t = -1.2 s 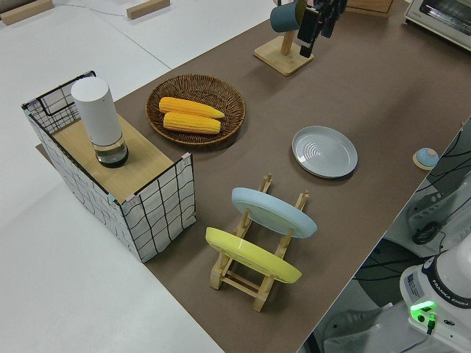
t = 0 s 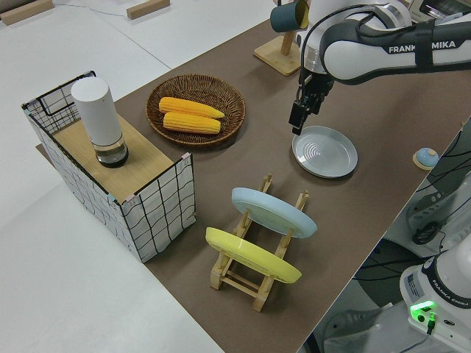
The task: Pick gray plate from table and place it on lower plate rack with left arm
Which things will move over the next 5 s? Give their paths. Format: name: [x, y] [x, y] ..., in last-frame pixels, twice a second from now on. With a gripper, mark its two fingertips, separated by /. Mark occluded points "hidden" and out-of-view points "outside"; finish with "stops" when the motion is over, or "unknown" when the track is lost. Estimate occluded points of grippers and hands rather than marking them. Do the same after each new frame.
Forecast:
gray plate: [325, 152] [325, 152] [324, 152] [324, 152] [320, 147] [313, 136] [307, 135] [301, 149] [294, 163] [289, 170] [286, 171]
robot gripper: [296, 133]/[314, 113] [304, 158]/[320, 138] [307, 166]/[318, 151] [308, 170]/[314, 161] [307, 165]/[309, 160] [302, 148]/[304, 144] [299, 143]/[301, 138] [298, 149]/[300, 144] [298, 154]/[299, 150] [296, 156]/[297, 152] [293, 155]/[295, 150]

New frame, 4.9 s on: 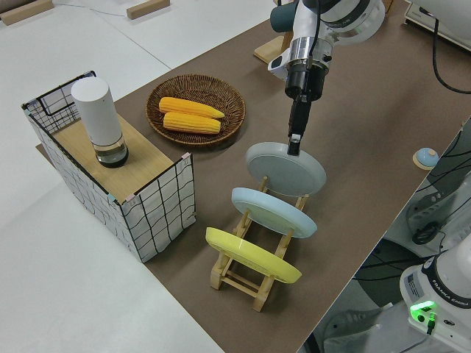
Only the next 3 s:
gray plate: [286, 169] [288, 174] [290, 179] stops
robot gripper: [293, 154]/[294, 151] [295, 157]/[298, 148] [297, 160]/[301, 146] [304, 134]/[310, 118] [312, 104]/[319, 87] [315, 79]/[326, 62] [317, 56]/[333, 40]

